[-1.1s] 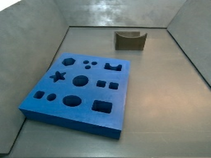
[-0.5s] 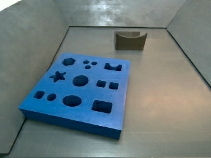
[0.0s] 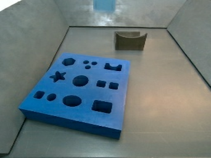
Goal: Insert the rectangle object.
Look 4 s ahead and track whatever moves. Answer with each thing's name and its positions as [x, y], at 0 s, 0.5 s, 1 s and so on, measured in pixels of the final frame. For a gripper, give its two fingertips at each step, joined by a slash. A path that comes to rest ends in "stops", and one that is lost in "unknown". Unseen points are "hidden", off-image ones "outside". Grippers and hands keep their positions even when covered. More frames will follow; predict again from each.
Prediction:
light blue rectangular block: [104, 1] [112, 22] [117, 52] [114, 77] [106, 89] [100, 91] [99, 94] [100, 99] [101, 103]
gripper: outside [126, 21]/[106, 18] [128, 52]/[111, 49] [126, 80]/[108, 77] [117, 89]/[98, 85] [110, 92]/[91, 89] [111, 91]/[92, 88] [112, 94]/[94, 91] [111, 105]/[94, 102]

